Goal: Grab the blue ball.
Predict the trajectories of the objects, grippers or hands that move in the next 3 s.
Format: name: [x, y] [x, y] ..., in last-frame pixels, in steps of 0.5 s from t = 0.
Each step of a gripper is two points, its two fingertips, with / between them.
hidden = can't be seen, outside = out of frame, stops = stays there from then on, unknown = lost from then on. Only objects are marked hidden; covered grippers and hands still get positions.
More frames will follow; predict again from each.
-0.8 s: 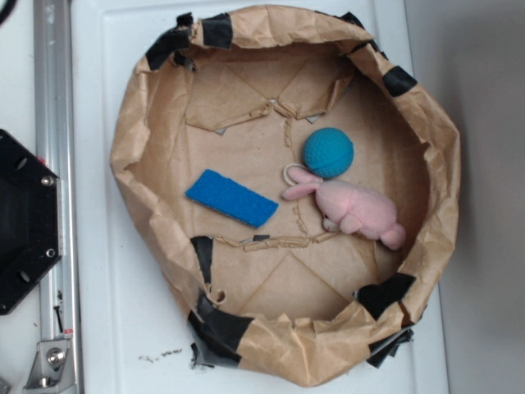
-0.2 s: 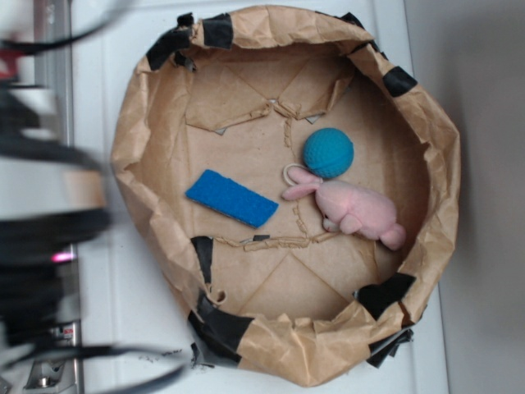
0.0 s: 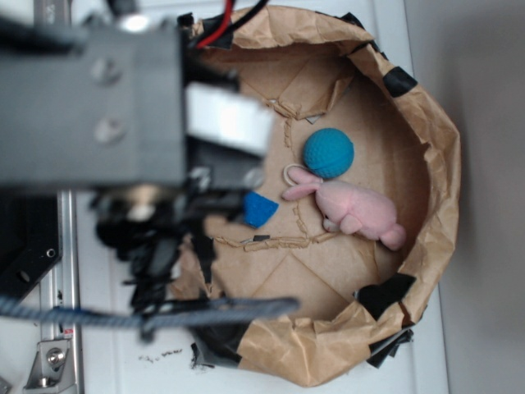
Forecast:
robot's right gripper: [136, 132]/[150, 239] [276, 75]/[286, 158] [342, 112]/[306, 180] [312, 182]/[244, 233] [327, 144]/[264, 194] [349, 125]/[293, 169] [339, 127]/[302, 163]

